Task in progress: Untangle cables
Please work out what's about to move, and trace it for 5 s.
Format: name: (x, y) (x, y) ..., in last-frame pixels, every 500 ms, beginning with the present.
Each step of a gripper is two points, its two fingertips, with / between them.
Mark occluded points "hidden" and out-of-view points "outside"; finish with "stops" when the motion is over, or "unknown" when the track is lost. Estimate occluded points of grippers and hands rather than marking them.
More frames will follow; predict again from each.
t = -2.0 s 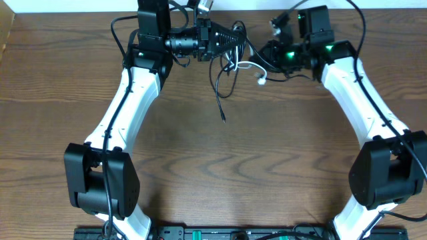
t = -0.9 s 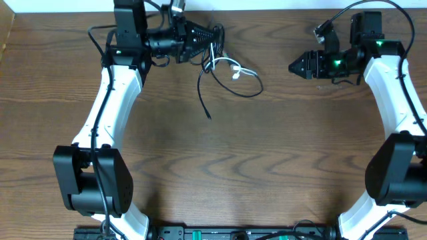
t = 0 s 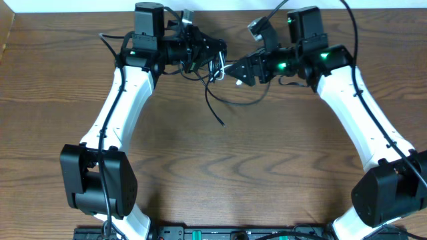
black cable: (223, 80) (227, 84) (230, 87) (234, 87) (243, 86) (256, 89) (272, 106) (273, 107) (272, 105) (272, 102) (271, 101)
white cable: (225, 69) (227, 71) (234, 75) (241, 72) (253, 68) (274, 76) (295, 94) (292, 95) (287, 91) (283, 88) (281, 87)
robot's left gripper: (224, 47)/(225, 46) (226, 48)/(227, 47) (231, 50)/(232, 49) (233, 51)/(234, 50) (233, 55)/(233, 54) (222, 19)/(222, 19) (201, 7)/(201, 7) (203, 43)/(203, 43) (193, 74)/(195, 73) (214, 82)/(224, 82) (234, 90)/(248, 91)
robot's right gripper: (228, 70)/(244, 61) (228, 66)/(244, 59) (227, 63)/(242, 58) (235, 60)/(242, 60) (253, 59)/(253, 59) (299, 73)/(299, 73) (307, 78)/(307, 78) (275, 75)/(292, 75) (272, 65)/(296, 64) (304, 53)/(335, 57) (321, 58)/(353, 63)

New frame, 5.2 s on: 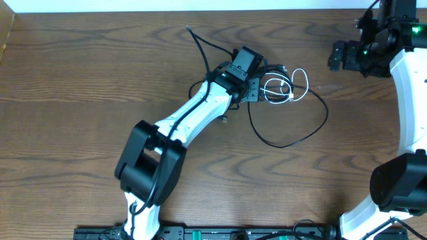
black cable: (271, 101) (271, 101) (271, 102) (270, 103) (268, 104) (248, 118) (244, 119) (245, 117) (248, 112) (250, 107) (251, 105)
white cable: (281, 87) (281, 87) (281, 87) (281, 88) (279, 90) (253, 101) (247, 98) (256, 89) (263, 82) (266, 77) (267, 75)
robot's left gripper: (239, 87)/(256, 89) (246, 82)/(263, 82) (257, 80)/(273, 80) (262, 88)/(273, 88) (259, 92)/(260, 92) (242, 96)/(244, 96) (240, 94)/(241, 94) (251, 77)/(252, 77) (259, 67)/(260, 67) (263, 59)/(264, 59) (262, 59)/(263, 59)
robot's right gripper: (330, 62)/(365, 67) (344, 62)/(381, 71) (344, 63)/(381, 71) (344, 63)/(381, 71) (340, 63)/(377, 71) (324, 59)/(359, 66) (300, 58)/(333, 60) (289, 57)/(318, 58) (285, 56)/(313, 57) (278, 59)/(304, 59) (275, 61)/(299, 63)

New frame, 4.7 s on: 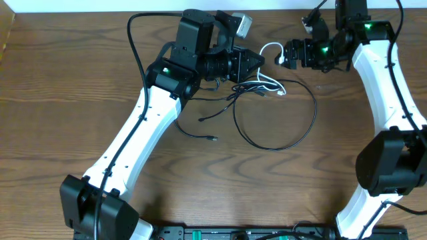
black cable: (251, 105) (251, 105) (249, 105) (243, 101) (242, 101) (235, 105) (235, 112) (237, 120) (239, 126) (239, 126) (242, 128)
white cable: (267, 75) (267, 75) (265, 74) (256, 69) (253, 69) (249, 74) (248, 84) (248, 94) (247, 103) (246, 105) (248, 108)
robot's left gripper: (262, 59)/(263, 59) (262, 59)/(263, 59) (260, 58)/(261, 58) (248, 53)/(249, 53) (247, 53)/(248, 52) (246, 50)/(247, 49) (213, 61)/(237, 48) (206, 64)/(234, 64) (215, 75)/(237, 86) (214, 73)/(232, 85) (219, 79)/(236, 90)
robot's right gripper: (276, 60)/(301, 62) (274, 63)/(299, 65) (274, 65)/(296, 67) (277, 68)/(298, 69) (259, 87)/(273, 73) (260, 86)/(262, 81) (258, 89)/(258, 89) (258, 100)/(258, 100) (258, 103)/(258, 103) (258, 108)/(258, 108) (258, 108)/(258, 108)

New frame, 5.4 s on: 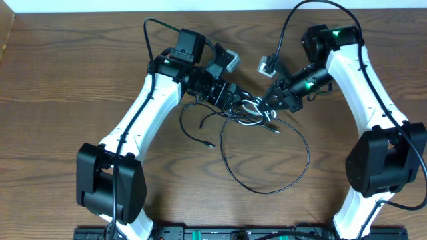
black cable: (246, 130) (242, 122) (239, 110) (233, 100) (229, 94) (228, 96) (230, 95) (255, 94) (291, 95) (296, 95) (295, 95)
white cable: (251, 111) (251, 99) (248, 81) (226, 81) (212, 81) (211, 81) (212, 82) (241, 84) (276, 87) stops
robot's left gripper: (228, 88)/(245, 100) (239, 86)/(241, 87) (219, 77)/(220, 77) (216, 64)/(217, 64) (217, 63)/(218, 63) (217, 63)/(218, 63) (222, 66)/(223, 65) (211, 72)/(215, 72) (200, 76)/(210, 76) (242, 83)/(255, 85) (260, 72)/(273, 71)
robot's right gripper: (259, 107)/(259, 107) (259, 106)/(259, 106) (270, 75)/(276, 69) (267, 60)/(279, 57) (242, 58)/(254, 58) (230, 67)/(240, 70) (217, 75)/(220, 76) (251, 82)/(251, 82) (286, 74)/(286, 74) stops

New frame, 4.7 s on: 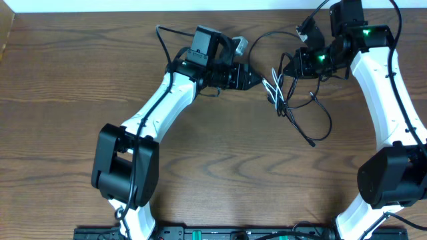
black cable: (295, 95) (295, 95) (293, 95) (289, 94) (263, 82) (244, 70) (247, 86) (248, 96) (247, 101) (244, 104) (240, 106)
white cable: (275, 88) (275, 89) (273, 90) (268, 90) (236, 73) (208, 57) (193, 63) (193, 64) (202, 60) (203, 58) (197, 59)
robot's left gripper: (249, 77)/(262, 78) (268, 81)/(282, 79) (278, 85)/(285, 84) (265, 86)/(266, 86) (225, 55)/(226, 55) (172, 39)/(173, 38) (147, 37)/(147, 37) (174, 28)/(175, 28) outside outside outside
robot's right gripper: (285, 71)/(285, 71) (284, 72)/(284, 72) (284, 72)/(284, 72) (286, 73)/(286, 73) (296, 83)/(296, 83) (309, 90)/(309, 90) (330, 93)/(330, 93) (313, 91)/(329, 96) (299, 79)/(316, 82) (262, 70)/(276, 64) (227, 85)/(237, 82)

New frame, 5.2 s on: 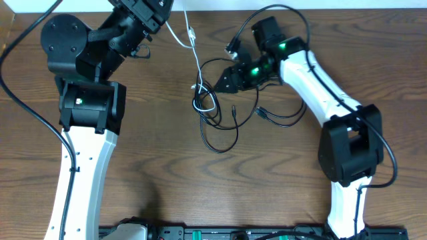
white cable: (195, 60) (190, 54) (188, 58) (189, 67) (191, 73) (193, 77) stops
robot's left gripper: outside outside outside outside (182, 22)/(183, 21) stops
robot's right gripper: (215, 88)/(226, 87) (207, 87)/(219, 81) (209, 94)/(222, 91) (211, 98)/(222, 98) (208, 108)/(219, 108) (208, 110)/(219, 110) (215, 103)/(225, 104) (203, 111)/(213, 111) (207, 105)/(218, 105) (207, 107)/(216, 108) (211, 108)/(220, 108)

